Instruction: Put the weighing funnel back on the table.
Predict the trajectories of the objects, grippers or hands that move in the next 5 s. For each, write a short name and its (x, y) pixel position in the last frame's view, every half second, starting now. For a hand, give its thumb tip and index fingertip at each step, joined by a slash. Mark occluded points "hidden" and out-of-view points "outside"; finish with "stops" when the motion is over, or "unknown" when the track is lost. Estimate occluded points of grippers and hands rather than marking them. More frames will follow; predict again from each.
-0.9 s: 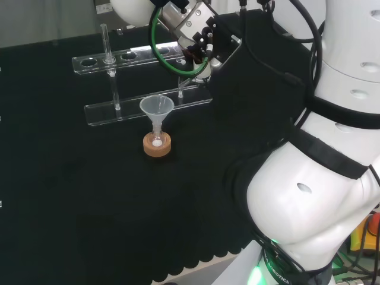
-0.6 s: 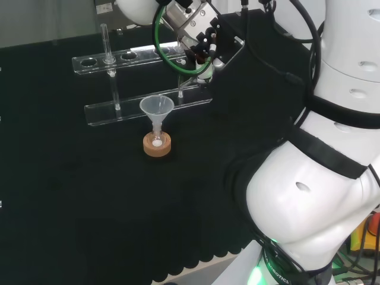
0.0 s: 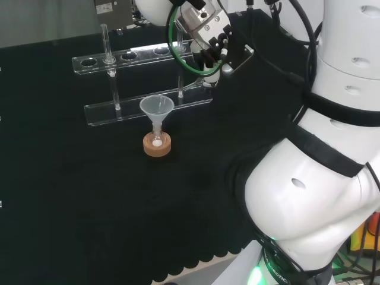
clear glass weighing funnel: (201, 82) (203, 90) (204, 97) (205, 106) (205, 114) (204, 119) (204, 121) (202, 123) (199, 124) stops
white robot hand: (207, 85)/(210, 79) (210, 94)/(212, 88) (211, 101)/(214, 96) (212, 109)/(214, 104) (211, 117)/(214, 112) (211, 122)/(214, 117) (210, 125)/(214, 120) (207, 126)/(211, 122) (205, 126)/(209, 123) (203, 127)/(207, 124) (202, 128)/(207, 125)

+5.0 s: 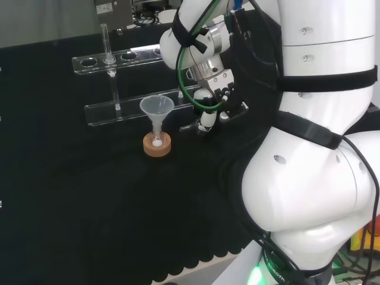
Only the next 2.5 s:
white robot hand: (202, 128)/(207, 125) (203, 129)/(207, 126) (206, 128)/(210, 126) (209, 125)/(215, 124) (210, 120)/(219, 120) (210, 118)/(221, 118)

